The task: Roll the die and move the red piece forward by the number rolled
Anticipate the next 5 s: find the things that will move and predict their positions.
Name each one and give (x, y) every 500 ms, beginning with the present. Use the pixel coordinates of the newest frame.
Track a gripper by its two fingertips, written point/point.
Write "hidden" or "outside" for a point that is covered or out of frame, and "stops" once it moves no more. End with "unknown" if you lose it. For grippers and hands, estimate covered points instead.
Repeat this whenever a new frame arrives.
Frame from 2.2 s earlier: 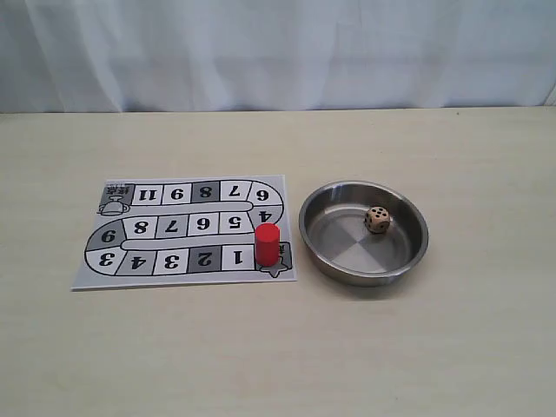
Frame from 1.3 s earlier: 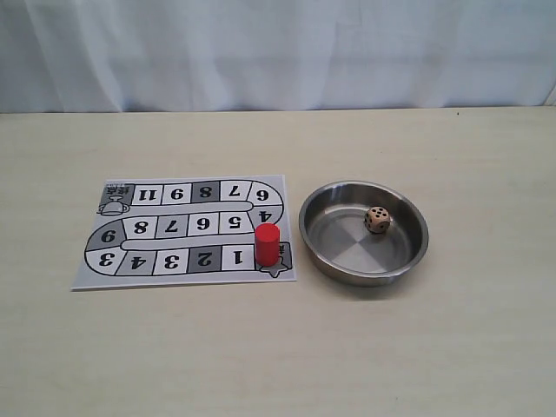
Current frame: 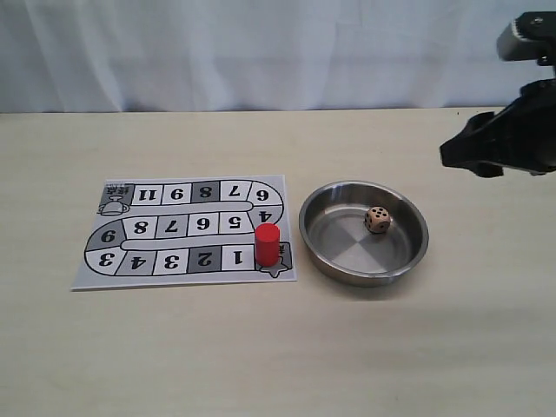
wooden die: (377, 220) (377, 220) (377, 220) hidden hidden hidden hidden hidden hidden hidden (283, 190)
robot's right gripper: (438, 155)/(480, 147) (368, 181)/(404, 173) (362, 199)/(397, 191) (361, 212)/(394, 205) (362, 222)/(394, 215) (367, 226)/(389, 221) (368, 196)/(391, 191) (401, 133)/(423, 133) (401, 164)/(422, 163) (345, 137)/(382, 147) (356, 148)/(395, 152)

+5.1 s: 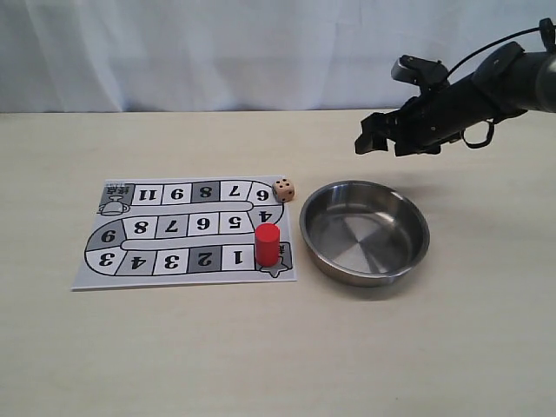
robot's right gripper: (358, 147)/(396, 151) (378, 130)/(380, 130) (312, 151)/(315, 151) (301, 168)/(303, 167) (297, 188)/(300, 188) (297, 195)/(300, 195) (287, 187)/(290, 186) (269, 219)/(271, 217) (243, 234)/(283, 207) (254, 250)/(283, 228) (256, 246)/(277, 231)

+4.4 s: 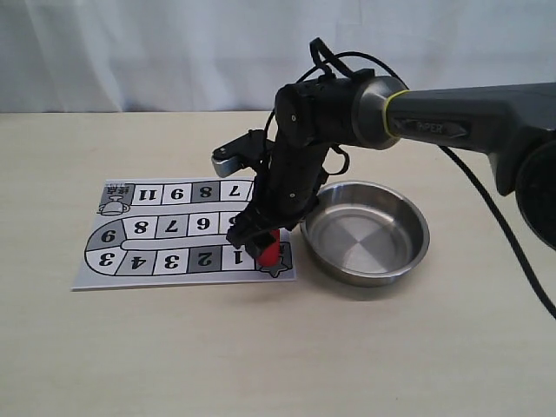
red cylindrical game piece: (267, 244) (263, 238) (259, 231) (247, 240) (226, 241) (205, 239) (195, 237) (167, 231) (154, 228) (132, 235) (134, 252)
robot's right gripper: (251, 253)/(285, 227) (256, 246)/(277, 231) (251, 236)/(272, 221) (221, 237)/(243, 219) (223, 250)/(244, 233) (189, 241)/(214, 227) (180, 238)/(203, 222) (144, 229)/(169, 212) (150, 252)/(173, 235) (116, 235)/(142, 217) (117, 260)/(139, 239)

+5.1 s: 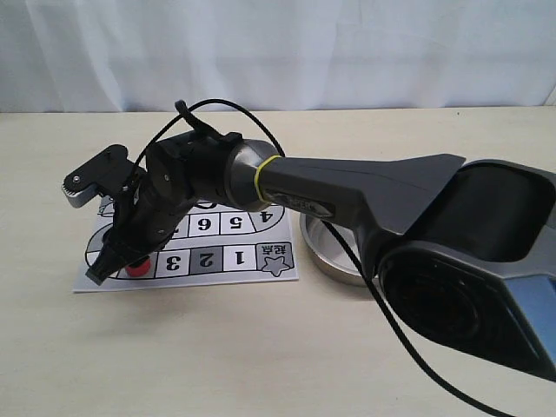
robot's right gripper: (117, 261)/(139, 240) (99, 262)/(146, 224) (120, 211)/(145, 191) (199, 173)/(202, 171) (322, 146)/(325, 145) (410, 164)/(413, 164) (450, 183)/(453, 183) (517, 174)/(521, 173) outside outside outside

